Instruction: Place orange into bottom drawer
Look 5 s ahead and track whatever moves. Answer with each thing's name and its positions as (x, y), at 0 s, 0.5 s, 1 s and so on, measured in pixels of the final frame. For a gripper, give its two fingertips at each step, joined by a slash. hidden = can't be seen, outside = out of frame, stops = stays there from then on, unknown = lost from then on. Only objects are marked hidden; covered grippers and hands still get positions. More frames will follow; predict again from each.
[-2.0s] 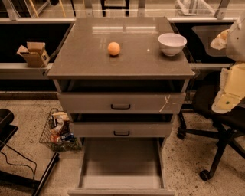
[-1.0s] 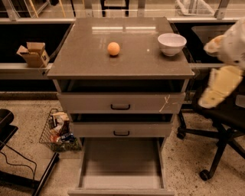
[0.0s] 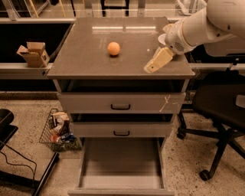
orange: (114, 49) (114, 49) (114, 49) (114, 49) (114, 49) (114, 49) (114, 49) (113, 47) (112, 42) (121, 31) (132, 31)
robot gripper: (147, 70)/(164, 29) (143, 68)/(161, 29) (132, 62)/(152, 28) (119, 58)/(139, 30) (110, 57)/(130, 32) (105, 55)/(124, 35) (104, 54)/(118, 41) (106, 51)/(114, 43) (105, 47)/(113, 38) (113, 37)/(123, 25) (123, 37)/(136, 24)

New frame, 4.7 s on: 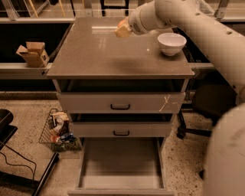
orange: (124, 27) (137, 33) (155, 64) (172, 100) (175, 106) (169, 120) (165, 135) (162, 146) (156, 149) (147, 157) (138, 164)
robot gripper: (116, 33)/(126, 21) (127, 39)/(141, 25) (145, 69)/(158, 56) (163, 103)/(174, 92) (166, 110)/(176, 100) (161, 123)/(171, 114) (158, 138)/(167, 129) (155, 149)/(164, 140) (150, 152)/(158, 144) (141, 160)/(149, 151) (133, 167)/(140, 158)

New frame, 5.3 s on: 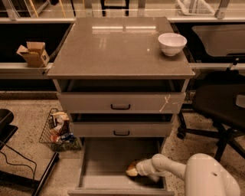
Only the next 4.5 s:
orange: (132, 169) (132, 169) (132, 170) (134, 172) (139, 180) (142, 179) (139, 178) (136, 179) stops
robot gripper: (127, 173)/(134, 163) (127, 173)/(134, 164) (127, 173)/(134, 164) (126, 175)/(135, 163) (126, 181)/(137, 159) (125, 181)/(137, 159) (126, 177)/(140, 154) (126, 177)/(140, 151) (129, 183)/(143, 153) (132, 189)/(147, 157)

